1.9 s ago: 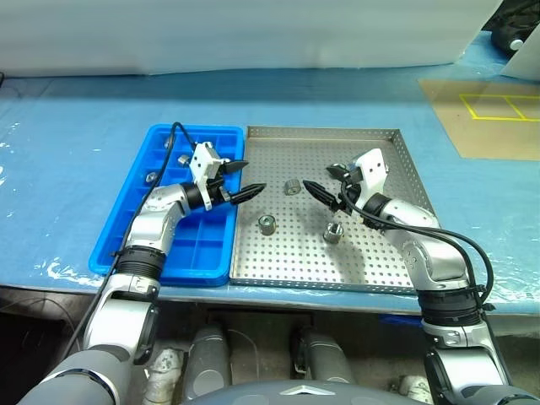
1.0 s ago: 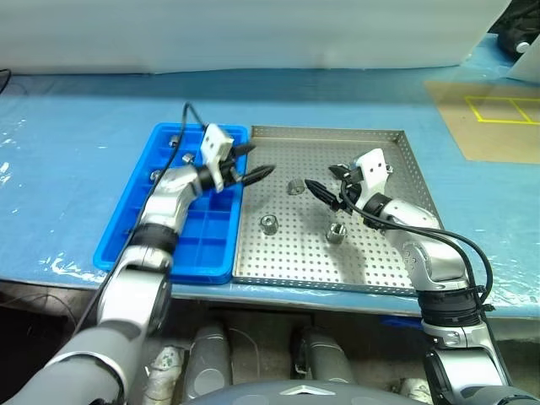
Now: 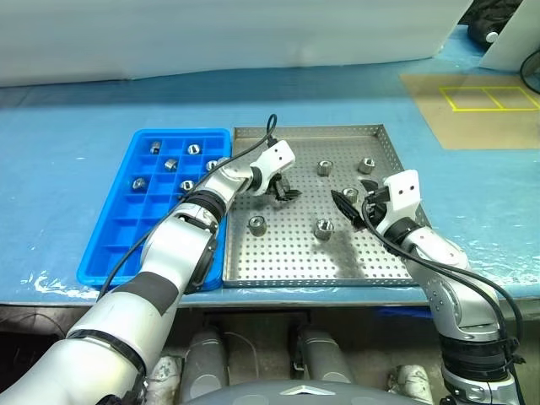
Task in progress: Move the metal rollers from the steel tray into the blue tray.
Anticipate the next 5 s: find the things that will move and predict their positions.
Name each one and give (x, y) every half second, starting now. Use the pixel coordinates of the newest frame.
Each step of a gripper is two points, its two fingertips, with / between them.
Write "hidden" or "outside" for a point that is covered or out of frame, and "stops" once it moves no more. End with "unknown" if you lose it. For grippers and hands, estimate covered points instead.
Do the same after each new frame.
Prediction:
metal roller: (282, 185) (279, 186) (275, 183) (266, 166) (211, 157) (149, 174) (144, 197) (153, 208) (149, 215) hidden hidden
metal roller: (323, 229) (321, 228) (320, 229) (321, 229) (333, 233) hidden (347, 239) (347, 239) (344, 236) (333, 231) (325, 230)
metal roller: (257, 225) (255, 225) (253, 226) (255, 226) (266, 226) (281, 225) (283, 223) (283, 223) (277, 223) (266, 223) (260, 225)
metal roller: (349, 196) (347, 195) (345, 195) hidden hidden (387, 208) hidden hidden hidden hidden hidden
metal roller: (324, 168) (321, 167) (320, 167) (322, 167) (337, 170) hidden (360, 175) (361, 175) hidden hidden hidden
metal roller: (366, 165) (363, 165) (361, 164) hidden (387, 170) (405, 178) (407, 179) (406, 179) (398, 175) (382, 170) (370, 168)
left gripper: (287, 179)/(301, 192) (284, 183)/(294, 195) (280, 181)/(288, 191) (275, 164)/(279, 177) (222, 151)/(224, 167) (160, 166)/(168, 180) (154, 188)/(162, 200) (154, 184)/(163, 202) (197, 161)/(206, 182) (245, 163)/(249, 183) (257, 190)/(255, 211)
right gripper: (359, 180)/(331, 191) (364, 180)/(333, 190) (364, 176)/(333, 186) (322, 175)/(299, 193) (269, 163)/(254, 188) (227, 157)/(216, 184) (228, 160)/(218, 187) (234, 160)/(222, 186) (269, 155)/(253, 178) (316, 157)/(294, 175) (331, 169)/(306, 184)

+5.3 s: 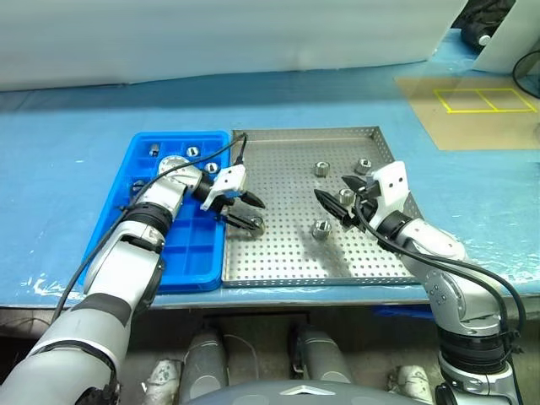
metal roller: hidden hidden (118, 240) (112, 245) (108, 248) (108, 248) hidden (142, 223) hidden (153, 217) (154, 218)
metal roller: (321, 229) (321, 229) (321, 229) (317, 228) (313, 229) (286, 211) (223, 184) (184, 185) (179, 191) (181, 188) hidden
metal roller: (256, 226) (255, 226) (255, 227) (251, 229) (248, 230) (248, 229) (258, 227) (276, 225) (281, 224) (280, 224) (276, 225)
metal roller: (346, 197) (344, 197) (344, 196) (339, 194) (335, 193) (335, 193) (337, 193) hidden hidden hidden hidden
metal roller: (321, 169) (320, 169) (320, 168) (314, 167) (310, 166) (311, 166) (312, 166) hidden hidden hidden (350, 173)
metal roller: (363, 166) (361, 166) (361, 165) (355, 163) (350, 162) (351, 161) (369, 167) (396, 176) (401, 178) stops
left gripper: (265, 207)/(259, 228) (290, 215)/(285, 238) (318, 220)/(316, 243) (329, 223)/(330, 243) (327, 227)/(329, 243) (302, 209)/(303, 226) (242, 179)/(243, 196) (199, 176)/(205, 192) (187, 179)/(198, 194) (199, 172)/(210, 191) (242, 155)/(253, 176)
right gripper: (341, 176)/(314, 190) (352, 178)/(324, 190) (366, 179)/(336, 191) (375, 181)/(344, 191) (376, 182)/(345, 192) (354, 178)/(327, 193) (290, 173)/(274, 198) (236, 174)/(229, 204) (236, 173)/(229, 202) (251, 171)/(242, 198) (295, 162)/(279, 184)

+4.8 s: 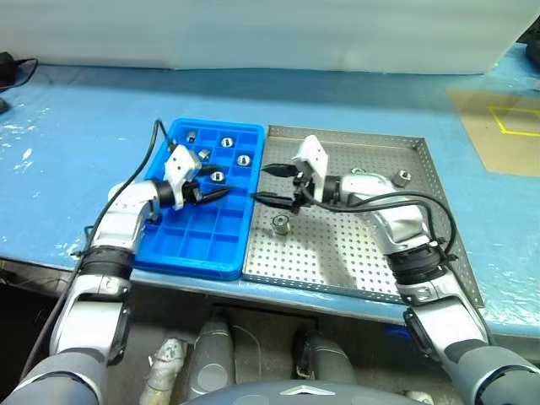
metal roller: (154, 218) hidden (116, 238) hidden hidden hidden hidden hidden hidden hidden hidden
metal roller: (281, 224) (267, 225) (254, 225) (260, 225) (258, 226) (255, 229) (263, 228) (270, 222) (270, 221) (266, 223) (259, 218)
metal roller: hidden (360, 202) (345, 195) stops
metal roller: (357, 175) (338, 171) (321, 167) stops
metal roller: (402, 178) hidden (362, 164) (369, 166) stops
left gripper: (221, 168)/(230, 190) (269, 148)/(281, 170) (293, 178)/(294, 202) (272, 191)/(263, 214) (258, 213)/(243, 233) (259, 223)/(244, 245) (268, 222)/(252, 248) (274, 225)/(259, 247) (274, 225)/(265, 240) (272, 224)/(266, 236) (267, 215)/(257, 230)
right gripper: (260, 169)/(249, 195) (335, 158)/(313, 176) (353, 170)/(328, 187) (344, 181)/(319, 196) (340, 192)/(315, 205) (336, 199)/(310, 211) (335, 201)/(309, 213) (336, 201)/(310, 213) (337, 201)/(311, 213) (336, 201)/(311, 213) (323, 200)/(300, 218)

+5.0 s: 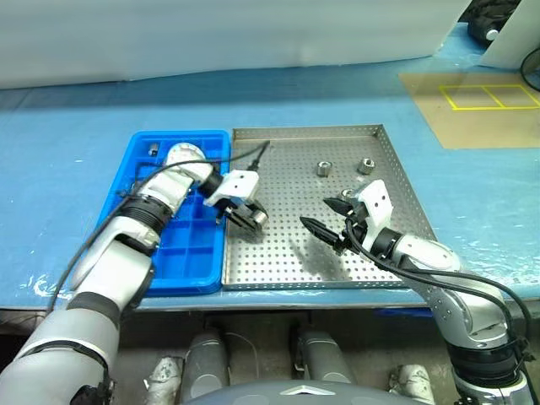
metal roller: hidden (124, 235) (148, 216) (150, 217) (150, 217) hidden hidden hidden hidden hidden (140, 220)
metal roller: hidden (160, 205) (184, 193) (186, 192) (186, 192) hidden hidden hidden hidden hidden (176, 194)
metal roller: (259, 218) (217, 197) (171, 210) (160, 238) (168, 248) hidden hidden hidden hidden (155, 248) (160, 245)
metal roller: (348, 197) hidden hidden hidden hidden hidden (359, 200) (358, 200) (354, 198) (308, 188) (242, 185)
metal roller: (323, 169) hidden hidden hidden hidden hidden (337, 170) (336, 170) (335, 170) (337, 169) (344, 171)
metal roller: (366, 166) (370, 167) (399, 177) (401, 178) (401, 178) (392, 175) (383, 172) (379, 171) (378, 171) (380, 170) (388, 173)
left gripper: (267, 215)/(257, 230) (226, 192)/(219, 209) (180, 204)/(180, 220) (167, 231)/(167, 248) (162, 215)/(169, 248) (209, 200)/(217, 233) (257, 186)/(264, 219) (274, 180)/(282, 212) (263, 184)/(268, 216) (227, 178)/(234, 210) (188, 168)/(203, 197)
right gripper: (323, 200)/(300, 218) (266, 183)/(256, 215) (224, 186)/(223, 219) (229, 186)/(226, 219) (234, 183)/(229, 215) (292, 180)/(280, 204) (350, 177)/(330, 192) (368, 184)/(349, 196) (357, 192)/(344, 203) (310, 182)/(298, 196) (242, 177)/(234, 195)

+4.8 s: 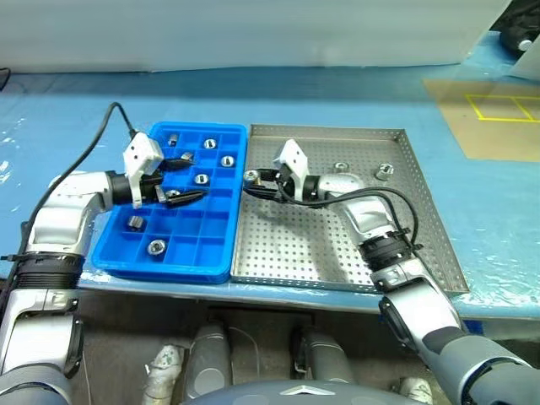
metal roller: (136, 223) (145, 217) (147, 217) hidden hidden hidden (129, 226) (140, 220) (153, 213) stops
metal roller: (172, 196) (182, 192) (185, 191) hidden hidden hidden hidden (184, 192) (189, 189) stops
metal roller: (156, 247) (166, 242) (168, 240) hidden (155, 248) (156, 247) (153, 249) (161, 245) (172, 238) stops
metal roller: (251, 178) (228, 194) (231, 200) hidden hidden hidden (217, 201) (226, 200) hidden hidden hidden
metal roller: (340, 170) (350, 172) (353, 172) (334, 169) (335, 169) (334, 169) (300, 165) (245, 190) (207, 213) (199, 215) (195, 212)
metal roller: (384, 171) (394, 175) (397, 177) hidden (379, 169) (379, 169) (379, 170) (389, 174) (402, 180) stops
left gripper: (194, 163)/(208, 192) (180, 175)/(197, 203) (201, 173)/(215, 202) (263, 171)/(275, 202) (260, 173)/(272, 202) (257, 177)/(268, 206) (229, 171)/(240, 202) (187, 189)/(198, 223) (166, 207)/(179, 242) (164, 200)/(182, 232) (168, 197)/(184, 230)
right gripper: (252, 171)/(243, 188) (228, 185)/(221, 205) (255, 160)/(245, 181) (348, 145)/(332, 149) (336, 153)/(319, 158) (336, 160)/(323, 166) (303, 159)/(290, 169) (245, 181)/(237, 200) (206, 203)/(201, 224) (198, 206)/(193, 226) (195, 202)/(187, 224)

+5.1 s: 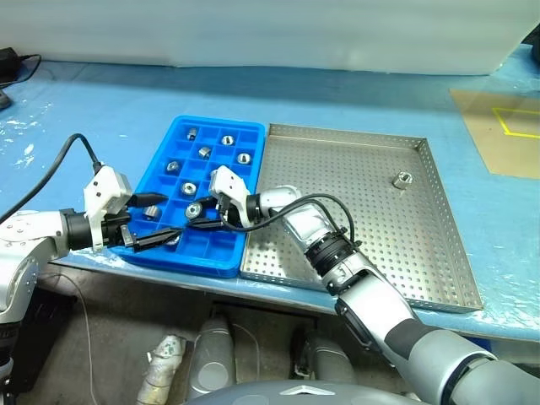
metal roller: (152, 212) (154, 211) hidden hidden hidden hidden (132, 224) (142, 219) (156, 211) (159, 209) (159, 208)
metal roller: (188, 188) (188, 189) (178, 192) hidden hidden hidden hidden (182, 192) (191, 188) (195, 187) (196, 186)
metal roller: (171, 238) (171, 238) (159, 245) (149, 251) (154, 248) (155, 247) (154, 249) (163, 243) (173, 237) (176, 235) (176, 234)
metal roller: hidden hidden (226, 197) hidden hidden hidden (219, 200) hidden (237, 196) (241, 195) (241, 194)
metal roller: (194, 211) (202, 220) hidden (181, 226) (186, 227) hidden (187, 226) (197, 222) (207, 218) (211, 216) (211, 215)
metal roller: (402, 180) (405, 181) hidden (372, 168) (374, 171) (374, 172) (308, 149) (236, 195) (218, 226) (226, 240) (229, 249)
left gripper: (169, 197)/(184, 230) (192, 196)/(205, 227) (247, 192)/(259, 221) (254, 193)/(263, 223) (247, 196)/(257, 224) (246, 196)/(256, 225) (222, 185)/(231, 217) (180, 206)/(189, 245) (176, 211)/(185, 252) (186, 206)/(195, 246) (202, 191)/(211, 227)
right gripper: (195, 201)/(186, 224) (231, 174)/(220, 200) (341, 131)/(319, 144) (377, 156)/(365, 163) (376, 162)/(364, 172) (376, 163)/(364, 171) (310, 142)/(299, 156) (234, 186)/(232, 207) (214, 207)/(218, 232) (222, 209)/(224, 237) (231, 193)/(234, 224)

